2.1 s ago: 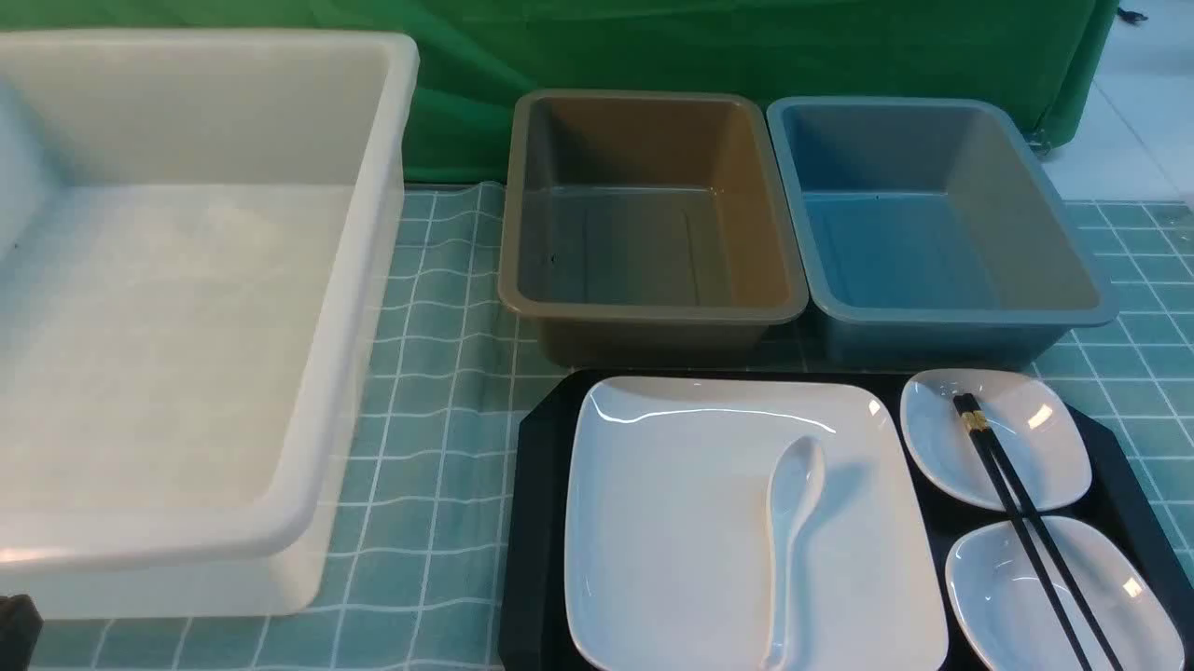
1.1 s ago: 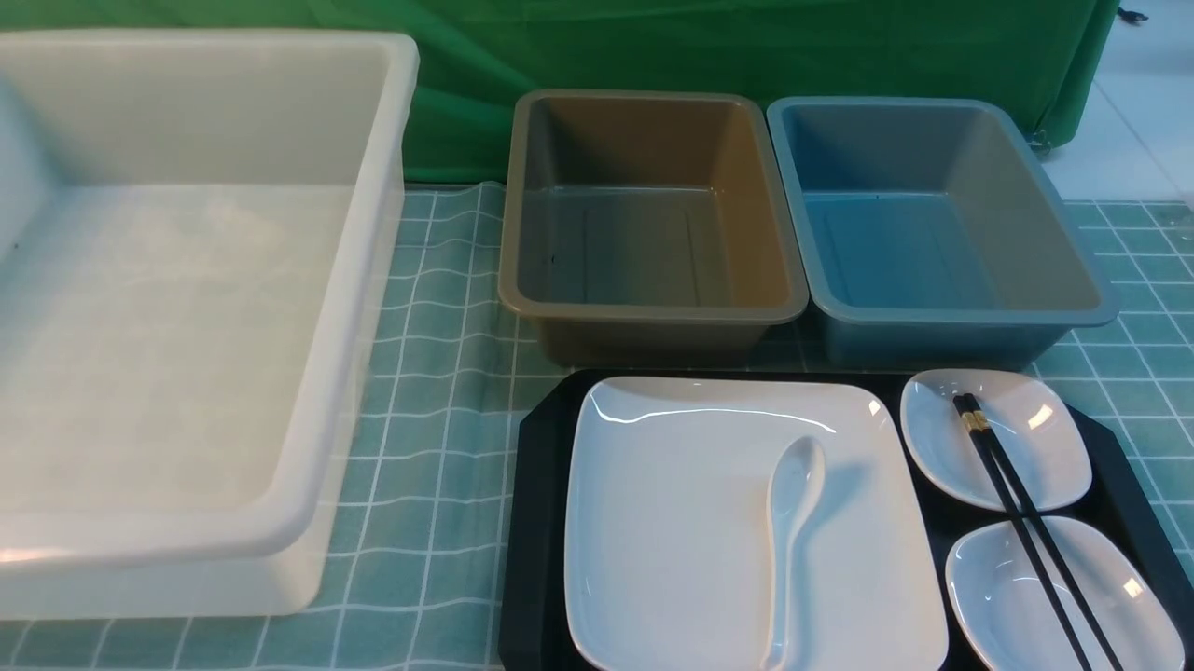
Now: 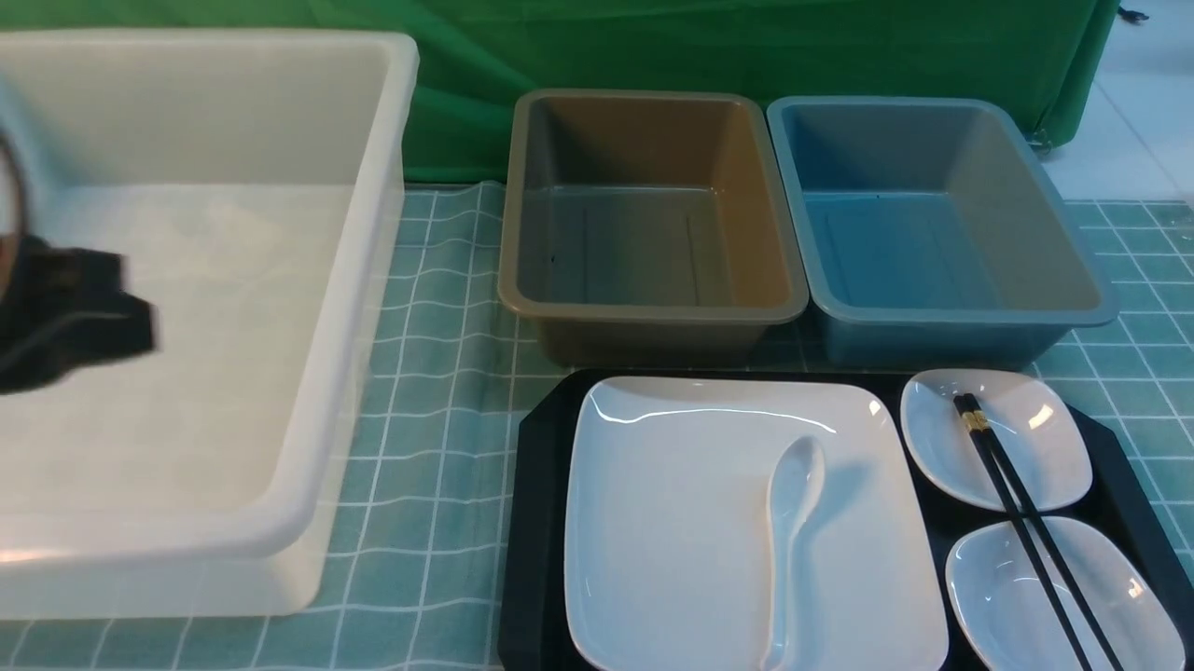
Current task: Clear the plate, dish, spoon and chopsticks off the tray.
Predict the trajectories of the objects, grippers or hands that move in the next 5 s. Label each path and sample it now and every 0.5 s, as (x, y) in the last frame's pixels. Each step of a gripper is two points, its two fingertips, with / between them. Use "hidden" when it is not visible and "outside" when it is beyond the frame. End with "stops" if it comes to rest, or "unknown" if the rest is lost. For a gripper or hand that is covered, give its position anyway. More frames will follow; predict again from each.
black chopsticks: (1035, 537) (1035, 537) (1035, 537) (1037, 538) (1055, 514) (1048, 314) (970, 114) (898, 216) (875, 255) stops
white soup spoon: (789, 541) (789, 541) (789, 541) (789, 541) (789, 541) (789, 541) (789, 541) (789, 541) (789, 541) (785, 544) (766, 523)
robot's left gripper: (124, 326)/(127, 326) (430, 475)/(430, 475) (467, 537)/(467, 537) (455, 528)/(456, 529) (467, 524)/(469, 525) (480, 503)/(481, 503) (475, 513)/(476, 513) (463, 533)/(465, 534) (464, 487)/(466, 488) (412, 451)/(413, 451) (403, 456)/(405, 457)
robot's right gripper: outside (1138, 356)/(1142, 355) (980, 396)/(1035, 393) (960, 438)/(1002, 437) (970, 446)/(989, 445) (978, 185)/(998, 184) outside (908, 130)/(955, 130) (941, 283)/(968, 280) (711, 567)/(790, 544) (743, 566)/(754, 563)

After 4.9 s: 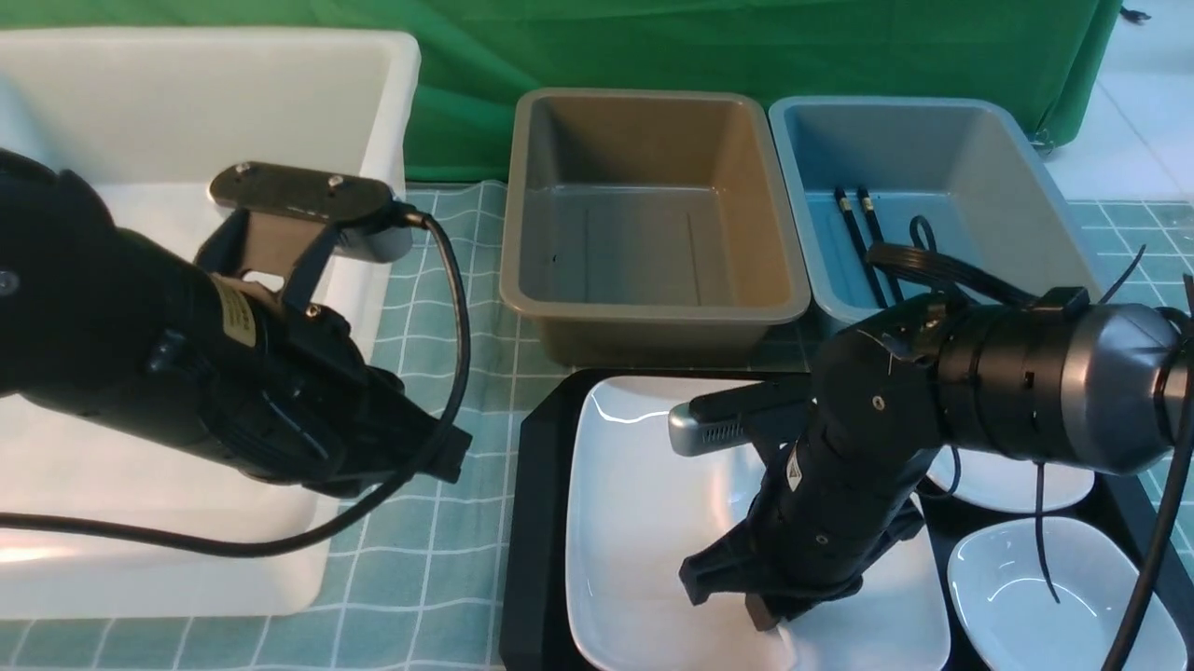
white soup spoon: (780, 548) (710, 422) (641, 296) hidden hidden hidden hidden (580, 274) (580, 274) (580, 274) hidden
small white dish: (1063, 604) (1063, 604) (1063, 604) (1063, 604) (1063, 604) (1065, 599) (1072, 574) (1080, 549) (903, 323) (421, 141) (197, 268)
robot's left gripper: (403, 456)/(405, 456) (401, 460)/(403, 460) (396, 491)/(397, 491) (431, 483)/(433, 483) (598, 497)/(600, 498) (588, 495)/(589, 496) (473, 388)/(474, 388) (302, 291)/(304, 291) (34, 242)/(37, 241) outside outside
robot's right gripper: (737, 576)/(757, 569) (766, 225)/(777, 223) (682, 187)/(715, 185) (843, 138)/(849, 137) outside (1020, 643)/(1080, 609) outside/(1031, 629) (1033, 607)/(1042, 601) (882, 292)/(892, 288) (352, 65)/(361, 59) (137, 283)/(144, 274)

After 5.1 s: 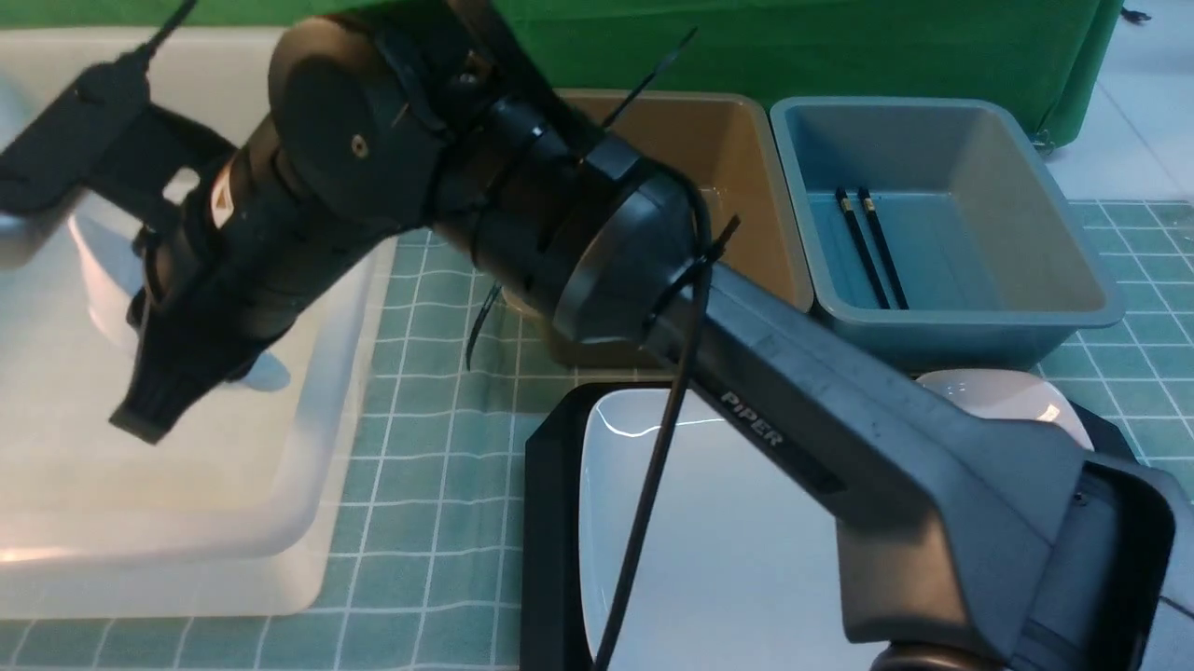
small white dish: (168, 308) (191, 391) (200, 452) (196, 470) stops
small white dish: (1002, 440) (1002, 440) (1002, 440) (1002, 440) (1002, 440) (1002, 440) (1013, 442) (1024, 444) (954, 321) (482, 184) (171, 332)
robot's left gripper: outside outside outside outside (180, 260)/(182, 260) (188, 269)/(190, 269) (159, 277)/(161, 277) (153, 278)/(156, 279) (68, 271)/(71, 271) outside outside
robot's right gripper: (143, 313)/(150, 303) (153, 393)/(159, 384) (151, 437)/(177, 395) (462, 3)/(465, 1) (1050, 286)/(1070, 273) (947, 495)/(1000, 443) (954, 494)/(995, 450) (975, 448)/(984, 439) (981, 332)/(990, 326) (362, 90)/(370, 80) (140, 377)/(146, 366)

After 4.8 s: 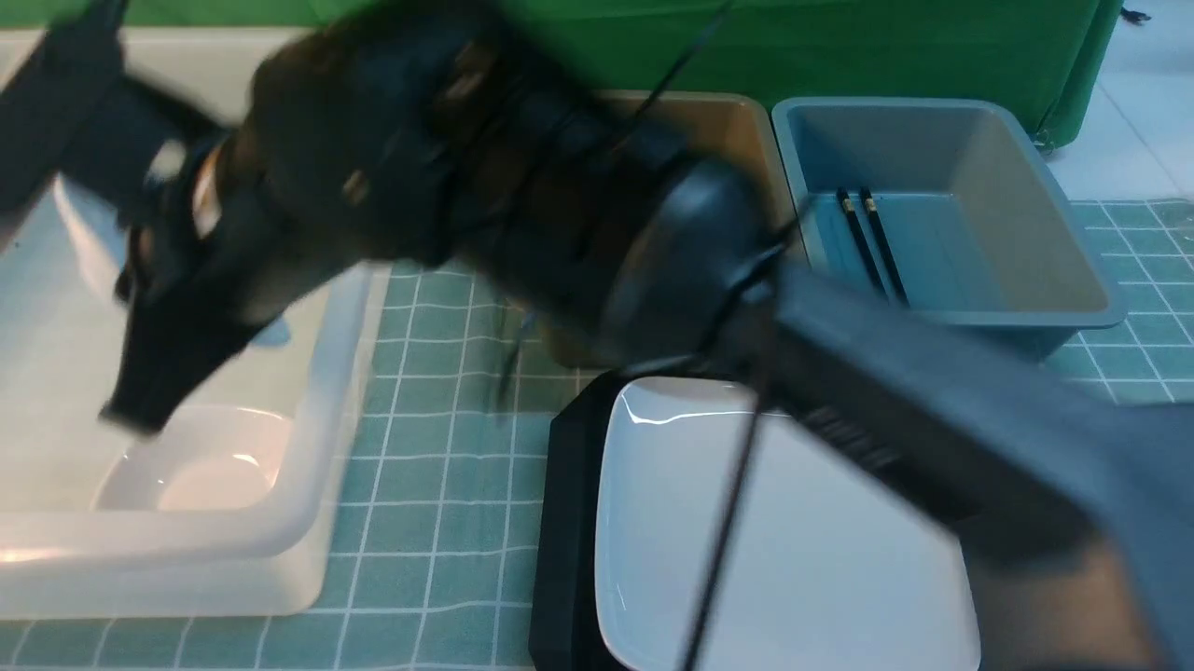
small white dish: (159, 265) (190, 432) (194, 462) (192, 466) (192, 466) (192, 466) (192, 466) (192, 466) (192, 466) (192, 466) hidden
large white square plate: (782, 531) (782, 531) (782, 531) (782, 531) (782, 531) (782, 531) (775, 542) (886, 537) (911, 542) stops
robot's left gripper: outside outside outside (144, 239)/(144, 239) (458, 457)/(458, 457) (467, 477)/(468, 477) (471, 478)/(472, 478) (567, 483)/(569, 483) (662, 571)/(670, 572) (698, 665)/(787, 650) (739, 669)/(820, 653)
robot's right gripper: (133, 267)/(140, 256) (152, 424)/(157, 413) (161, 447)/(191, 385) outside (1101, 439)/(1119, 434) (931, 553)/(999, 547) (928, 546)/(946, 544) (1096, 538)/(1110, 540) (1111, 530)/outside outside outside

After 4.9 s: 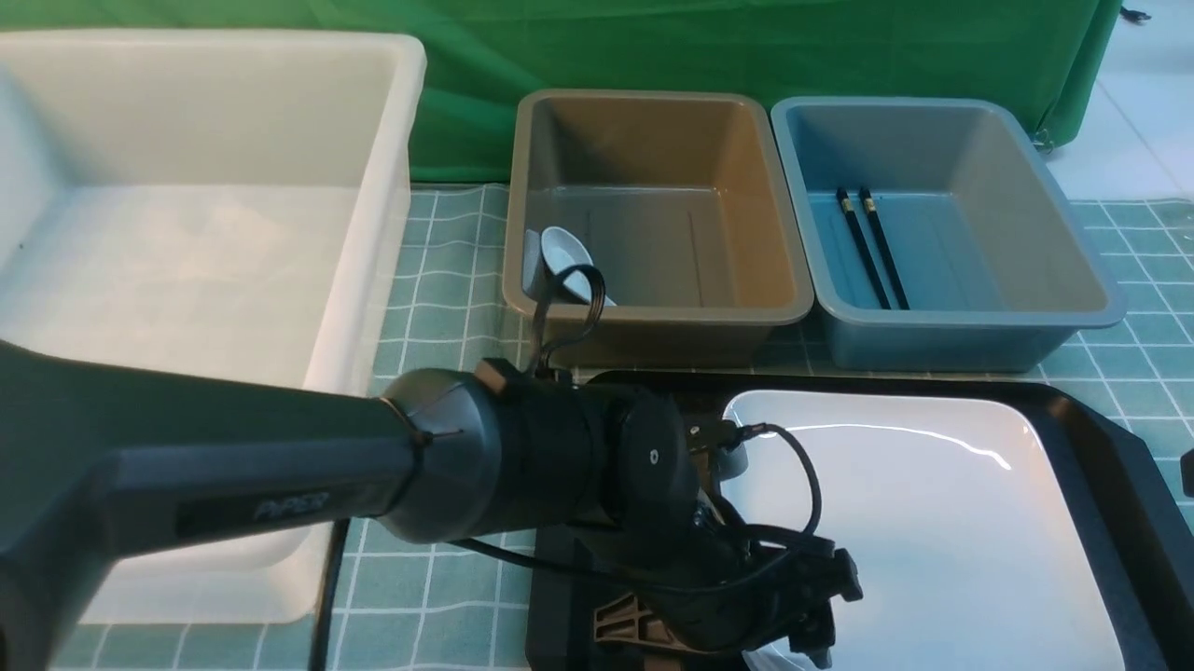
large white square plate: (914, 544) (911, 538) (908, 532) (898, 535) (883, 546) (891, 549) (892, 530) (864, 488) (812, 416) (696, 256) (451, 104)
robot's left gripper: outside/(822, 656) (774, 640)/(790, 636) (778, 609)/(785, 608) (689, 541)/(693, 541) (701, 562)/(705, 561) (743, 559)/(747, 559) (727, 526)/(731, 525) (697, 480)/(702, 479) (645, 397)/(650, 396) (536, 252)/(540, 249) (261, 111)/(264, 107)

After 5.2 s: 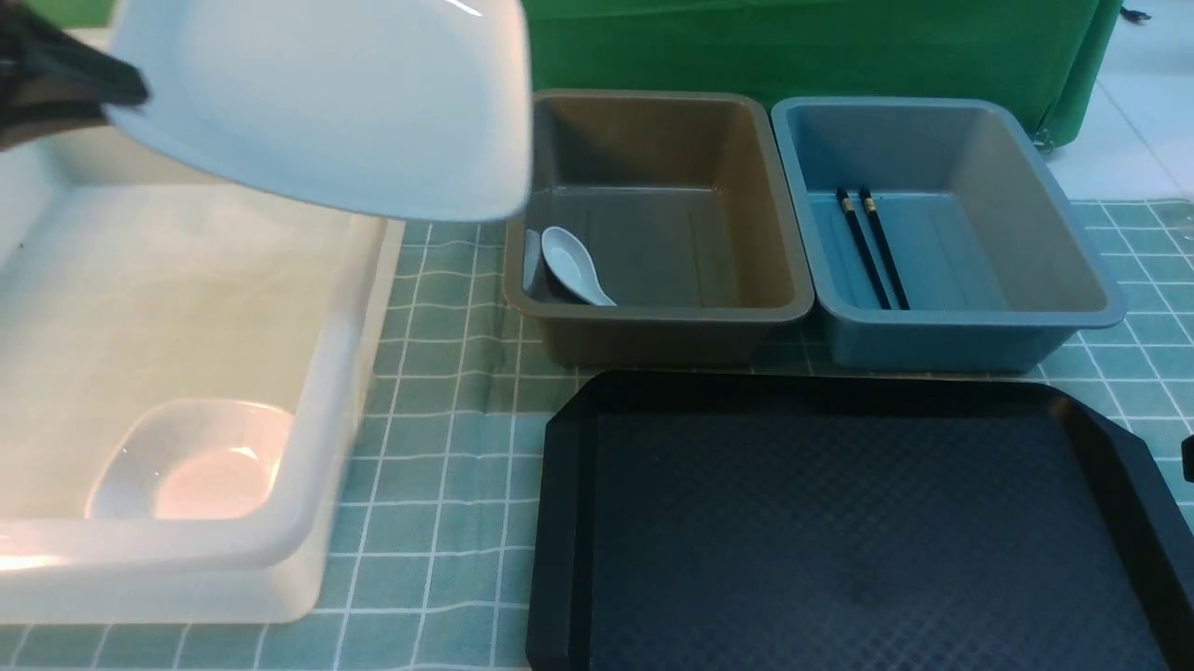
large white square plate: (326, 56) (37, 28) (76, 126) (116, 224) (129, 238) (146, 276) (164, 293) stops
robot's left gripper: (130, 94)/(133, 90) outside outside outside outside outside outside outside (47, 425)/(49, 426) (22, 449)/(25, 449) (17, 452)/(19, 452)
robot's right gripper: outside outside (1184, 416)/outside (1181, 416)/outside (1180, 415)/outside (1180, 415)/outside outside outside outside outside outside

